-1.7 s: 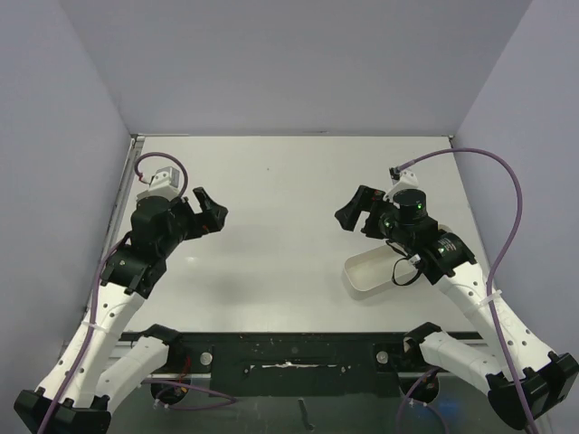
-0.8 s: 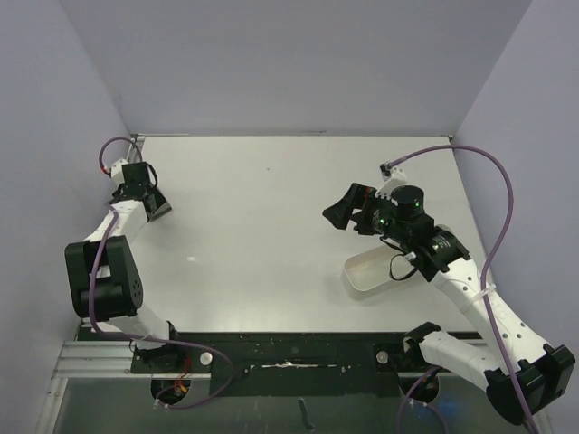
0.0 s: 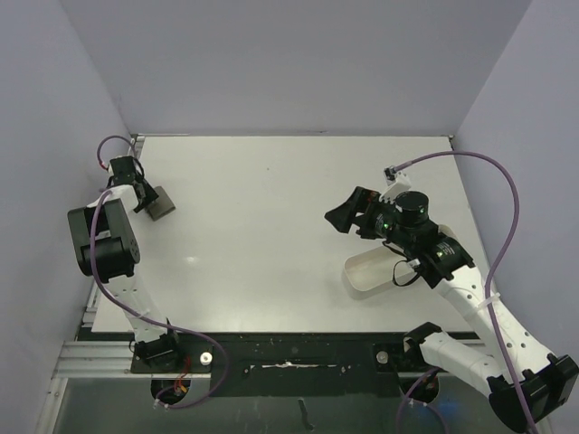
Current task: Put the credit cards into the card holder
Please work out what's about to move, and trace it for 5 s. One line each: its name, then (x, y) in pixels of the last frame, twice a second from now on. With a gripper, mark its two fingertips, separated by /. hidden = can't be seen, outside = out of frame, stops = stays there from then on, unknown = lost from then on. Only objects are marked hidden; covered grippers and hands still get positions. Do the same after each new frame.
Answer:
grey card holder with blue sleeves: (158, 203) (177, 204) (212, 223) (241, 242) (252, 256) (252, 256) (252, 256) (251, 257) (251, 259) (257, 256) (264, 250)
robot's left gripper: (147, 204)/(153, 199) (167, 202)/(171, 200) (203, 216)/(207, 214) (234, 242)/(238, 240) (242, 262)/(248, 260) (217, 226)/(233, 223) (205, 225)/(223, 224) (205, 236)/(222, 233) (211, 247)/(225, 242) (229, 258)/(239, 253) (249, 254)/(257, 249)
robot's right gripper: (328, 214)/(352, 219) (331, 218)/(355, 224) (334, 224)/(360, 231) (327, 229)/(352, 236) (309, 237)/(321, 240) (287, 234)/(296, 236) (269, 231)/(278, 231) (255, 248)/(264, 246) (259, 255)/(263, 254) (269, 255)/(269, 255) (275, 244)/(275, 244)

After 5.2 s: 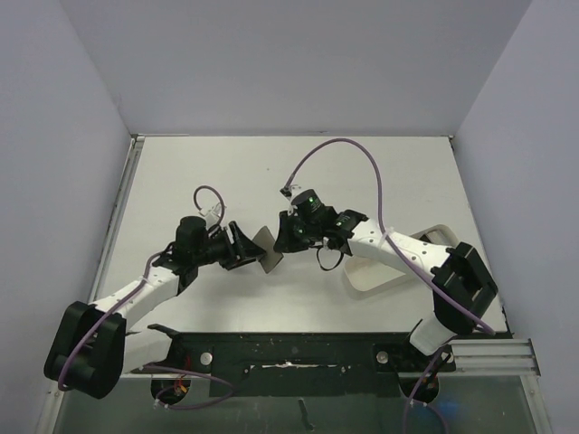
grey card holder with blue sleeves: (266, 250) (273, 249) (270, 252) (269, 255) (272, 260) (273, 261) (281, 267) stops
robot's left gripper: (257, 258)/(265, 252) (265, 260)/(272, 256) (261, 260)/(266, 258) (255, 262)/(260, 260) (256, 265)/(261, 263) (259, 268)/(261, 267) (261, 261)/(261, 261) (260, 263)/(260, 263) (260, 262)/(260, 262) (255, 267)/(255, 267) (252, 268)/(252, 268)
robot's right gripper: (276, 248)/(276, 248) (276, 250)/(276, 250) (275, 252)/(275, 252) (277, 256)/(277, 256) (279, 260)/(279, 260) (279, 261)/(279, 261) (282, 266)/(293, 264) (275, 267)/(291, 264) (276, 269)/(292, 266) (286, 264)/(291, 263) (297, 260)/(299, 260)

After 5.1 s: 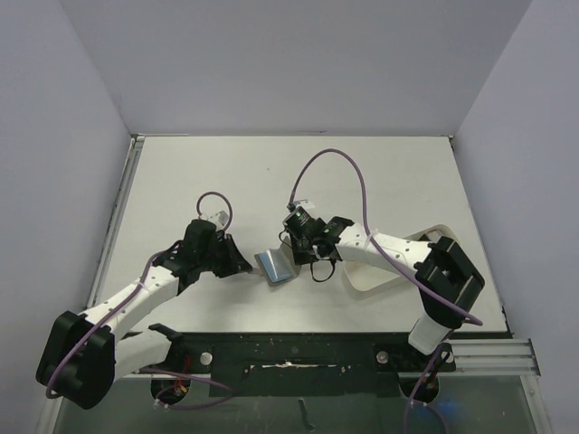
grey card holder with blue sleeves: (279, 264) (280, 266) (280, 267) (279, 267) (280, 266) (281, 268) (281, 269) (279, 275) (278, 280) stops
robot's left gripper: (251, 267)/(251, 267) (247, 270)/(255, 265) (254, 265)/(262, 260) (253, 264)/(260, 260) (259, 259)/(261, 258) (260, 262)/(264, 259) (265, 261)/(265, 261) (262, 267)/(262, 267) (260, 273)/(261, 273) stops
robot's right gripper: (298, 260)/(298, 260) (303, 266)/(303, 266) (301, 266)/(301, 266) (300, 266)/(300, 266) (300, 268)/(301, 268) (302, 270)/(302, 270) (301, 272)/(307, 271) (279, 262)/(293, 260) (267, 272)/(284, 270) (264, 281)/(281, 278) (265, 283)/(279, 280)

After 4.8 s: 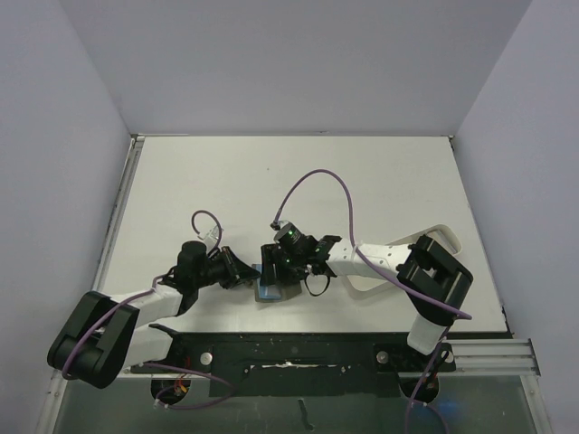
robot's right gripper: (263, 283)/(279, 280) (266, 284)/(282, 281) (282, 281)/(298, 278) (274, 273)/(283, 271) (263, 282)/(279, 277) (262, 287)/(277, 283) (267, 287)/(281, 283) (267, 287)/(282, 283) (265, 289)/(281, 284) stops

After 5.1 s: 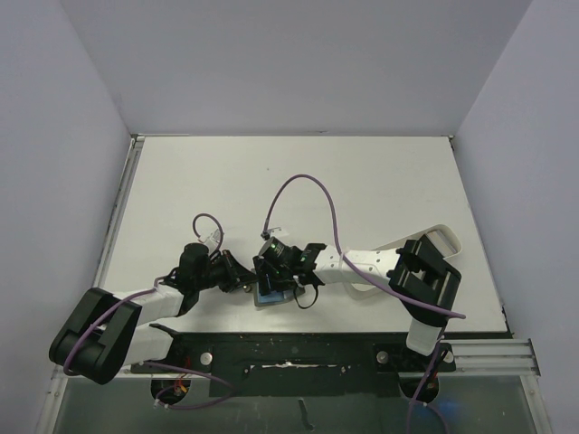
grey card holder with blue sleeves: (277, 286) (278, 287) (279, 287) (279, 287) (280, 284) (279, 277) stops
robot's left gripper: (259, 278)/(259, 278) (259, 279)/(259, 279) (258, 280)/(259, 279) (260, 279)/(262, 277) (262, 276)/(262, 276) (262, 267)/(262, 267) stops
robot's right gripper: (263, 290)/(281, 285) (267, 289)/(282, 285) (270, 289)/(283, 286) (272, 288)/(281, 286) (278, 287)/(290, 284) (289, 276)/(303, 275) (264, 276)/(282, 272) (265, 278)/(282, 275) (265, 277)/(283, 274) (267, 281)/(284, 278) (285, 282)/(302, 279)

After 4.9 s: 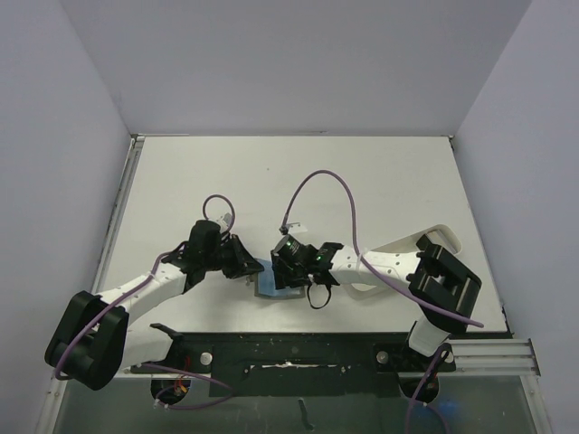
robot's right gripper: (279, 282)/(296, 279) (295, 276)/(311, 274) (270, 264)/(281, 262) (262, 278)/(276, 275) (273, 280)/(288, 278) (285, 282)/(300, 280) (271, 264)/(288, 261) (262, 276)/(281, 273) (267, 277)/(287, 275) (277, 276)/(297, 274) (293, 277)/(310, 275)

